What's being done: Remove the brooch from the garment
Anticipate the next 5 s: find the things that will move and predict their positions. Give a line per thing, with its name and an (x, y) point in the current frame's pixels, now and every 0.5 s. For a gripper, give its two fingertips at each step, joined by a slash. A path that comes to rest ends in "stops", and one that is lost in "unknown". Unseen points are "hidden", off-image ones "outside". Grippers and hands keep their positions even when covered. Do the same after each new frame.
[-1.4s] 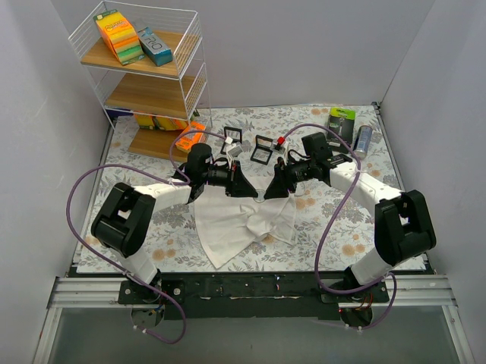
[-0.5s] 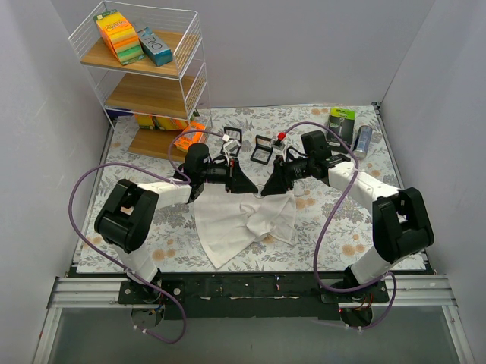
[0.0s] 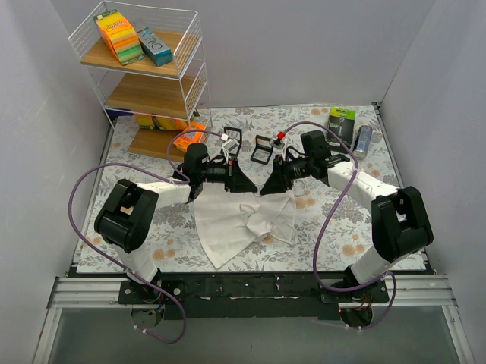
robot's left gripper: (258, 189)/(258, 189) (258, 188)/(258, 188) (257, 185)/(257, 186) (257, 182)/(257, 182) (257, 183)/(258, 183) (256, 152)/(257, 153) (235, 147)/(236, 148) (229, 145)/(230, 147) (230, 140)/(231, 141) stops
robot's right gripper: (260, 191)/(261, 189) (260, 190)/(262, 188) (259, 186)/(261, 185) (259, 181)/(262, 181) (258, 178)/(262, 176) (281, 155)/(291, 149) (292, 160)/(303, 155) (294, 166)/(305, 161) (294, 167)/(305, 162) stops

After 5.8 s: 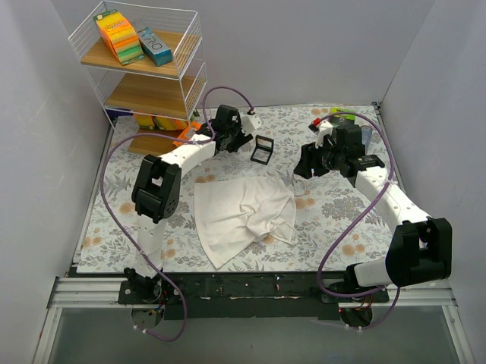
white garment: (240, 215) (240, 215) (240, 215) (247, 218) (251, 222) stops
robot's left gripper: (227, 130)/(235, 142) (245, 175)/(252, 187) (232, 212)/(237, 222) (216, 226)/(221, 236) (226, 209)/(231, 223) (239, 211)/(245, 213) (242, 219)/(246, 218) (242, 224)/(247, 223) (241, 228)/(247, 226) (247, 221)/(252, 218) (252, 219)/(258, 216)
robot's right gripper: (295, 170)/(306, 165) (288, 191)/(296, 179) (288, 240)/(286, 225) (308, 235)/(308, 235) (304, 220)/(304, 201) (267, 236)/(265, 221) (258, 243)/(256, 229) (258, 245)/(257, 235) (262, 231)/(262, 231) (260, 227)/(260, 227) (259, 223)/(259, 223)

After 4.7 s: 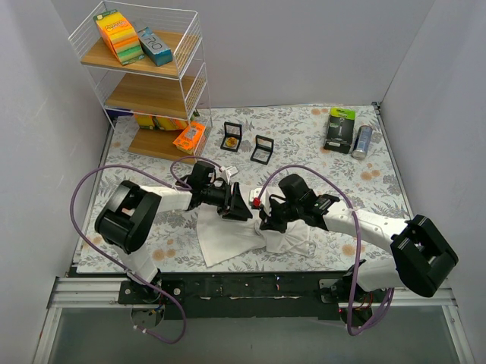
round silver brooch: hidden hidden hidden (260, 217) (261, 215) (261, 213) (264, 211) (265, 205) stops
robot's left gripper: (248, 219)/(253, 216) (254, 219)/(258, 217) (256, 219)/(260, 217) (241, 215)/(250, 214) (250, 212)/(258, 216) (257, 211)/(260, 213) (262, 213)/(263, 213) (263, 208)/(263, 208) (261, 201)/(261, 201) stops
robot's right gripper: (260, 227)/(260, 227) (259, 222)/(259, 222) (259, 221)/(259, 221) (263, 214)/(263, 214) (265, 210)/(265, 210) (266, 209)/(266, 209) (269, 210)/(269, 210) (275, 223)/(277, 220) (267, 212)/(270, 207) (268, 203)/(270, 201) (267, 203)/(269, 202)

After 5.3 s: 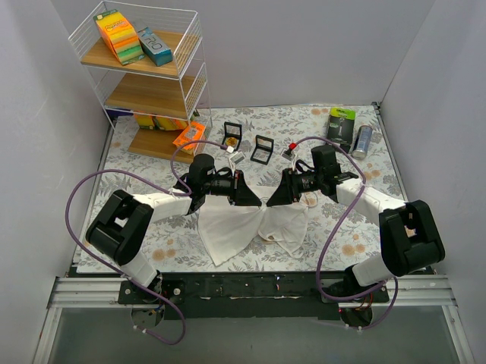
round silver brooch: (265, 202) (265, 203) (265, 202) (265, 202) (264, 201) (268, 203) (268, 202) (265, 200) (261, 201) (256, 194) (259, 195)
robot's left gripper: (262, 203)/(262, 203) (262, 205)/(262, 205) (263, 203)/(263, 204) (262, 204)/(263, 204) (262, 202)/(262, 202) (265, 203)/(266, 203) (263, 202)/(264, 202) (263, 199)/(263, 200) (259, 202)/(260, 203) (251, 190)/(251, 191) (255, 195)/(255, 195)
robot's right gripper: (266, 203)/(268, 201) (266, 203)/(268, 201) (266, 203)/(268, 202) (265, 204)/(267, 203) (263, 203)/(265, 201) (266, 211)/(270, 204) (272, 213)/(276, 204) (269, 209)/(271, 206) (266, 203)/(266, 203) (271, 209)/(274, 202) (263, 193)/(265, 187)

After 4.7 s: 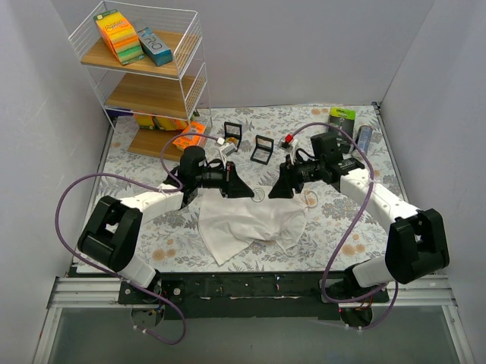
robot's right gripper: (268, 195)/(272, 189) (262, 195)/(264, 190) (262, 195)/(263, 192) (261, 195)/(262, 192) (261, 194)/(262, 192) (261, 194)/(262, 192) (262, 197)/(263, 194) (262, 199)/(263, 196) (261, 198)/(263, 195) (259, 196)/(262, 194) (258, 192)/(261, 191)

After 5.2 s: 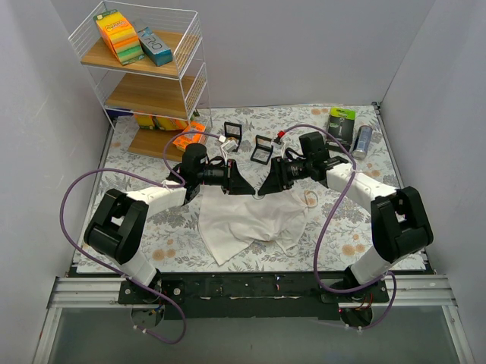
robot's left gripper: (256, 192)/(256, 192) (257, 191)/(257, 191) (257, 193)/(257, 194) (257, 194)/(257, 194) (257, 194)/(257, 194) (256, 188)/(258, 193) (228, 183)/(237, 192) (209, 186)/(221, 198) stops
robot's right gripper: (258, 191)/(262, 190) (260, 190)/(265, 188) (264, 184)/(267, 177) (265, 193)/(268, 187) (263, 192)/(263, 191) (262, 191)/(262, 191) (270, 151)/(270, 151) (271, 140)/(271, 140) (262, 150)/(262, 150) (263, 148)/(263, 148) (265, 154)/(266, 148)

